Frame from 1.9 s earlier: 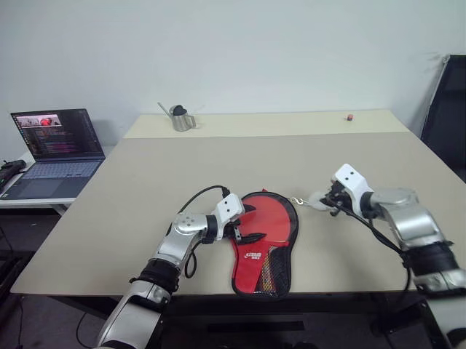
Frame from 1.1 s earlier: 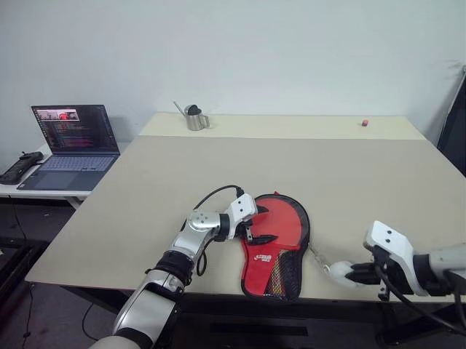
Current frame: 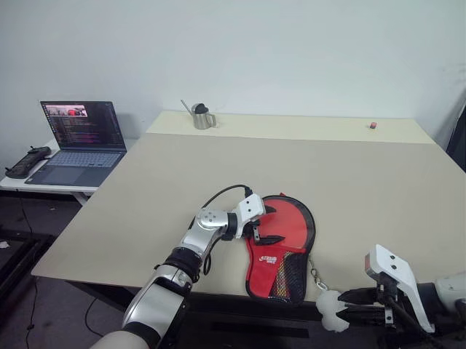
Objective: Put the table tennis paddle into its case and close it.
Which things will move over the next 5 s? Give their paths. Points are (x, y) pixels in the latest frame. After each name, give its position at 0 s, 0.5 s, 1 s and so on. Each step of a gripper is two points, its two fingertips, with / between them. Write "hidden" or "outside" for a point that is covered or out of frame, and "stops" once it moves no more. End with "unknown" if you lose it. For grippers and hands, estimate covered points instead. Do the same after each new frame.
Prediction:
red and black paddle case: (280, 247) (280, 248) (277, 247) (268, 246) (266, 245) (266, 243) (267, 240) (269, 241) stops
white plush zipper charm: (333, 311) (335, 313) (333, 311) (325, 306) (322, 304) (320, 297) (317, 286) (320, 289) stops
left gripper: (277, 211)/(285, 238) (280, 213)/(287, 241) (280, 214)/(286, 243) (265, 210)/(274, 238) (261, 209)/(271, 236) (260, 208)/(270, 235) (260, 207)/(270, 233) (262, 209)/(272, 236) (276, 212)/(282, 240) stops
right gripper: (338, 297)/(336, 313) (337, 275)/(328, 304) (317, 223)/(301, 236) (304, 209)/(287, 218) (295, 212)/(290, 218) (292, 208)/(290, 214) (289, 202)/(288, 208) (293, 198)/(277, 207) (317, 211)/(301, 224) (324, 262)/(308, 284) (324, 275)/(312, 295)

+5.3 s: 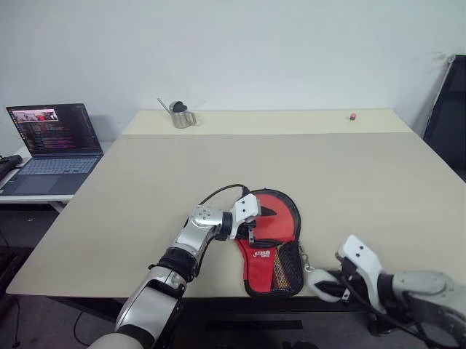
white plush zipper charm: (325, 285) (333, 277) (341, 268) (335, 305) (326, 337) (316, 346) (310, 345) (309, 335) (301, 314) (295, 314) (295, 325)
left gripper: (277, 214)/(283, 243) (279, 214)/(284, 243) (281, 214)/(285, 244) (287, 217)/(291, 246) (292, 217)/(294, 247) (296, 218)/(299, 248) (297, 217)/(300, 247) (292, 214)/(297, 245) (287, 213)/(293, 243) (276, 213)/(285, 242) (243, 204)/(258, 229)
right gripper: (323, 273)/(315, 284) (333, 265)/(324, 277) (342, 256)/(333, 270) (337, 293)/(328, 308) (330, 325)/(322, 341) (323, 337)/(314, 348) (317, 334)/(309, 348) (316, 318)/(307, 348) (317, 296)/(314, 339) (314, 239)/(308, 274) (319, 198)/(306, 218)

